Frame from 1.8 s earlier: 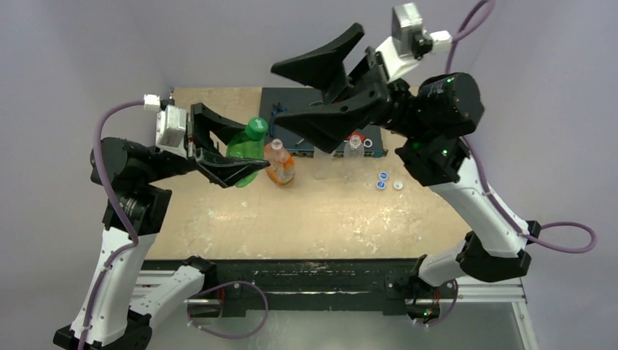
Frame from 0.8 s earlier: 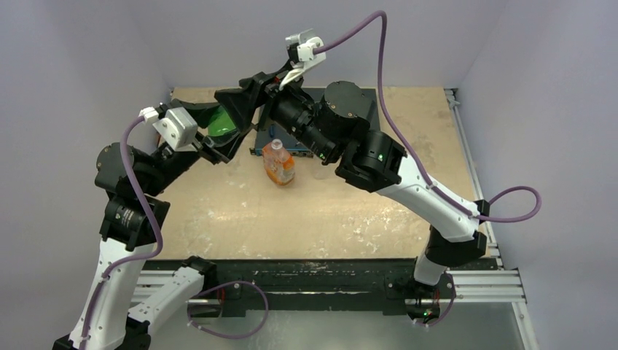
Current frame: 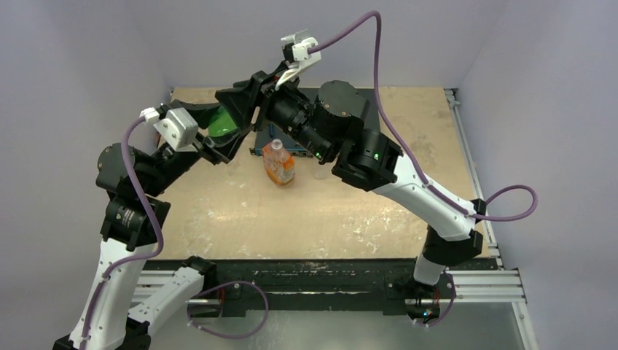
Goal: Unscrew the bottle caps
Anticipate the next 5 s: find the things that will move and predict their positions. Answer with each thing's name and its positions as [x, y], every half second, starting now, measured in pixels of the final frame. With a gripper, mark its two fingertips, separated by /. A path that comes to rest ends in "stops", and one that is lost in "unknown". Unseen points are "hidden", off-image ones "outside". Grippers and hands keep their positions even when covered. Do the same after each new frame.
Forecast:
green plastic bottle: [223, 123] [223, 123] [235, 128] [246, 149] [247, 155] [245, 156] [232, 131] [229, 125] [226, 123] [227, 125] [236, 142]
robot's left gripper: [236, 103]/[253, 121] [236, 103]/[253, 121] [246, 105]/[261, 124] [268, 127]/[272, 150] [271, 154]/[267, 179] [265, 136]/[270, 161] [243, 111]/[258, 131] [239, 104]/[255, 122] [237, 105]/[254, 122] [237, 106]/[254, 124] [251, 116]/[264, 137]
robot's right gripper: [216, 92]/[233, 84] [218, 92]/[229, 87] [231, 91]/[240, 86] [247, 123]/[249, 111] [259, 159]/[251, 146] [256, 119]/[255, 81] [229, 94]/[258, 79] [224, 92]/[248, 82] [225, 92]/[245, 84] [225, 94]/[234, 90] [235, 106]/[242, 99]

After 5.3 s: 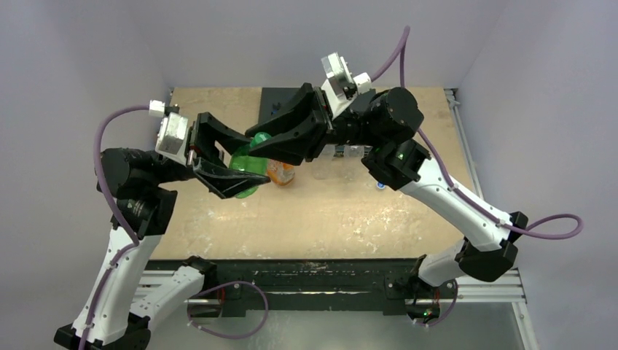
green plastic bottle: [248, 167] [250, 149] [239, 137] [233, 128] [227, 123] [226, 123] [228, 124] [239, 139] [249, 157] [236, 129] [233, 124]
green bottle cap: [262, 140] [262, 126] hidden hidden [237, 99] hidden hidden [251, 112] [263, 131] hidden [246, 98]
robot's left gripper: [271, 146]/[270, 171] [270, 138]/[273, 162] [251, 118]/[264, 139] [242, 110]/[258, 129] [236, 106]/[253, 123] [236, 106]/[253, 123] [237, 106]/[254, 123] [266, 127]/[271, 150] [270, 137]/[272, 160] [251, 112]/[264, 131] [245, 107]/[260, 125]
robot's right gripper: [250, 150]/[247, 137] [263, 128]/[268, 91] [234, 92]/[260, 80] [232, 95]/[255, 87] [225, 97]/[245, 91] [224, 97]/[239, 92] [226, 96]/[236, 92] [249, 122]/[253, 112] [259, 138]/[261, 100] [229, 97]/[260, 80] [229, 98]/[251, 89]

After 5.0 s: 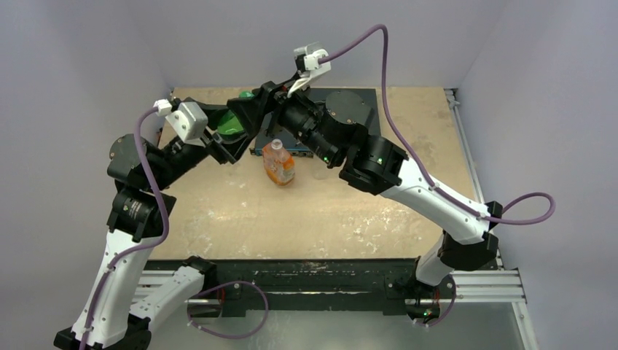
green plastic bottle: [233, 124] [233, 124] [236, 126] [241, 130] [245, 134] [232, 126] [227, 124] [229, 124] [243, 144] [250, 149] [241, 130]
green bottle cap: [246, 98] hidden hidden hidden hidden hidden [238, 98] hidden [264, 126] [262, 120] [249, 105]
robot's left gripper: [245, 107]/[260, 125] [243, 108]/[259, 127] [249, 111]/[262, 130] [273, 146]/[271, 170] [267, 126]/[271, 149] [243, 104]/[258, 123] [239, 105]/[256, 124] [239, 105]/[256, 123] [261, 120]/[270, 141] [269, 131]/[272, 154] [251, 111]/[264, 129]
robot's right gripper: [229, 100]/[252, 89] [236, 94]/[246, 90] [237, 95]/[244, 89] [263, 140]/[263, 125] [259, 114]/[276, 74] [220, 97]/[249, 82] [222, 94]/[242, 83] [228, 93]/[233, 91] [246, 114]/[250, 105] [253, 134]/[258, 102] [248, 86]/[273, 73]

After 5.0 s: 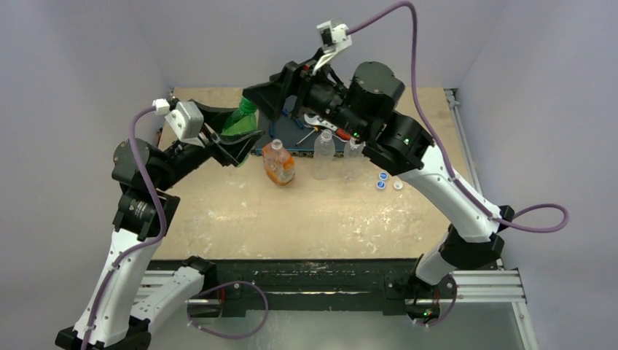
green plastic bottle: [240, 129] [239, 131] [245, 141] [255, 162] [253, 161] [253, 153] [255, 153] [261, 151] [285, 161] [313, 190] [313, 190]
green bottle cap: [248, 103] hidden hidden [268, 134] [278, 162] [295, 185] [315, 203] [328, 243] [341, 263] stops
robot's left gripper: [250, 111]/[264, 128] [247, 113]/[262, 129] [256, 119]/[268, 136] [275, 153]/[274, 176] [271, 141]/[274, 164] [270, 141]/[275, 163] [271, 137]/[276, 158] [270, 127]/[279, 153] [259, 137]/[278, 163] [245, 151]/[268, 174] [237, 162]/[263, 179]
robot's right gripper: [244, 89]/[269, 76] [238, 98]/[245, 95] [243, 105]/[249, 100] [264, 141]/[266, 131] [261, 115]/[281, 90] [256, 113]/[280, 93] [260, 127]/[275, 109] [253, 128]/[257, 122] [292, 145]/[300, 139] [306, 178]/[313, 173] [304, 176]/[312, 173]

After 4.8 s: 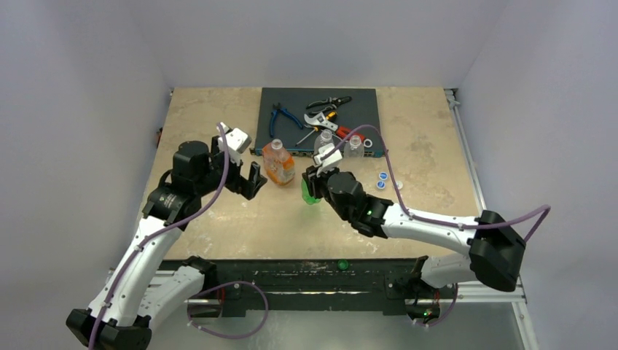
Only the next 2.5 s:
robot's left gripper: [241, 161]/[266, 179] [233, 153]/[260, 171] [227, 146]/[256, 164] [218, 139]/[246, 153] [215, 167]/[241, 174] [213, 165]/[239, 170]
robot's right gripper: [304, 173]/[312, 169] [308, 180]/[316, 176] [304, 178]/[330, 169] [365, 128]/[396, 132] [398, 153]/[426, 160] [394, 148]/[421, 154]

